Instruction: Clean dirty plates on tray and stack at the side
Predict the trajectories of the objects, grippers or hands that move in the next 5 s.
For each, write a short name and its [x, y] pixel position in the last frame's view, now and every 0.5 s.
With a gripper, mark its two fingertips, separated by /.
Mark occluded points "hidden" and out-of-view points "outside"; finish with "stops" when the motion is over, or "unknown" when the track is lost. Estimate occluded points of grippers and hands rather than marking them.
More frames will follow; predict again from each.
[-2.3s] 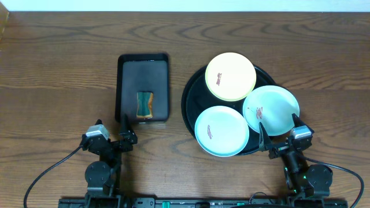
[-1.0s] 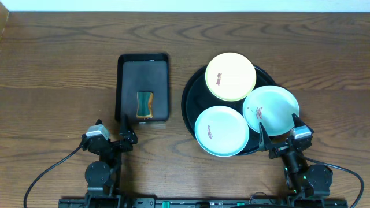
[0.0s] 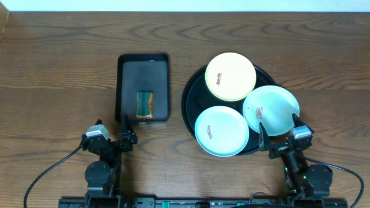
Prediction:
robot's left gripper: [101, 121]/[125, 116] [101, 121]/[125, 116] [101, 121]/[125, 116] [101, 121]/[125, 116] [101, 121]/[125, 116] [103, 113]/[128, 111] [112, 89]/[138, 88] [141, 93]/[161, 91] [134, 96]/[150, 93] [148, 95]/[149, 94] [140, 104]/[152, 102]
robot's right gripper: [261, 123]/[291, 115] [261, 123]/[291, 115] [261, 123]/[291, 115] [261, 123]/[291, 115] [261, 123]/[291, 115] [254, 129]/[282, 117] [260, 107]/[289, 99] [253, 89]/[275, 88] [243, 96]/[264, 93] stops

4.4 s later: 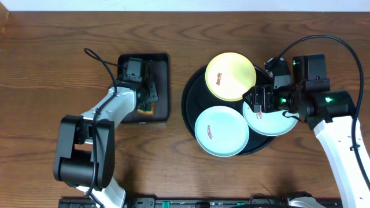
green and orange sponge: [146, 103] [146, 103] [147, 103] [147, 103] [147, 103] [158, 72] [185, 62] [196, 62] [200, 72] [204, 82] [212, 88]
yellow plate: [231, 76] [231, 76] [231, 76] [231, 76] [231, 76] [231, 76] [231, 76] [221, 81] [221, 83] [221, 85] [221, 87]
robot's left gripper: [148, 94]/[149, 94] [139, 100]/[152, 98] [148, 108]/[149, 108] [141, 96]/[153, 94] [147, 102]/[148, 102] [157, 71]/[158, 71] [182, 61]/[183, 60] [193, 61]/[194, 61] [220, 80]/[221, 80] [206, 85]/[206, 85] [211, 79]/[212, 79]
robot's right gripper: [244, 97]/[264, 94] [244, 98]/[264, 96] [244, 98]/[264, 96] [244, 97]/[265, 95] [247, 93]/[264, 91] [247, 73]/[263, 74] [251, 74]/[260, 75] [244, 80]/[244, 80] [243, 84]/[243, 84] stops

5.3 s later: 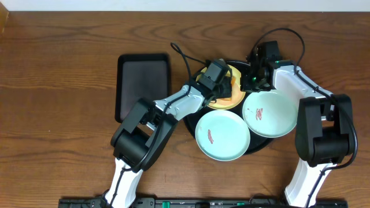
green and orange sponge: [225, 90] [208, 89] [180, 88] [153, 90] [138, 98] stops
yellow plate: [221, 87] [221, 87] [221, 86] [220, 86] [215, 85] [187, 78] [159, 72] [143, 69] [142, 66] [146, 64] [198, 71]
robot's left gripper: [226, 87]/[227, 87] [200, 88]/[201, 88] [188, 76]/[189, 76] [145, 84]/[146, 84] [132, 96]/[141, 93] [114, 86]/[138, 79] [99, 98]/[127, 90] [94, 103]/[124, 95] stops
robot's right gripper: [244, 86]/[244, 86] [244, 86]/[244, 86] [244, 87]/[244, 87] [244, 87]/[244, 87] [244, 87]/[244, 87] [250, 63]/[250, 63] [186, 51]/[186, 51] [166, 53]/[166, 53] [161, 55]/[161, 55] [163, 54]/[163, 54] [229, 53]/[229, 53]

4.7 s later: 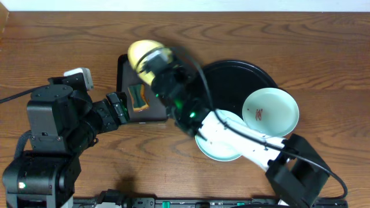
yellow plate: [149, 63] [230, 76] [311, 89] [324, 95] [321, 99] [320, 103] [322, 103] stops
mint green plate: [271, 113] [271, 113] [271, 113] [270, 113] [270, 113] [269, 111] [251, 96] [229, 84] [227, 86] stops
robot's left gripper: [94, 103]/[124, 95] [94, 103]/[124, 95] [94, 103]/[124, 95] [94, 103]/[124, 95] [94, 103]/[124, 95] [94, 103]/[124, 95] [94, 103]/[124, 95] [94, 103]/[124, 95] [94, 98]/[124, 90] [126, 91]/[141, 86] [137, 93]/[138, 93]
robot's right gripper: [178, 54]/[178, 54] [283, 54]/[283, 54] [352, 100]/[352, 100] [346, 104]/[354, 117] [295, 104]/[307, 111] [295, 120]/[299, 122] [280, 91]/[280, 91] [250, 88]/[250, 89] [248, 76]/[258, 76] [243, 79]/[254, 79] [243, 80]/[254, 79]

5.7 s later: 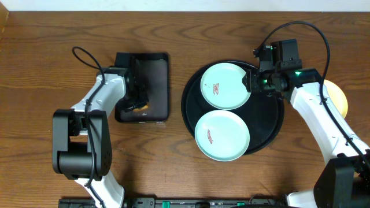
green and orange sponge: [139, 100] [140, 100] [140, 102] [160, 96] [207, 74] [224, 86] [221, 89] [218, 87] [228, 93] [213, 83] [210, 81]
robot's left gripper: [134, 106]/[142, 104] [135, 105]/[143, 103] [138, 99]/[139, 98] [154, 77]/[155, 76] [209, 65]/[210, 65] [228, 91]/[229, 91] [204, 82]/[205, 82] [218, 81]/[219, 81] [221, 92]/[222, 92] [204, 75]/[205, 76] [171, 51]/[172, 51]
robot's right gripper: [243, 80]/[254, 80] [243, 80]/[254, 80] [243, 80]/[254, 79] [247, 80]/[254, 80] [250, 89]/[250, 89] [249, 89]/[249, 89] [249, 90]/[249, 90] stops

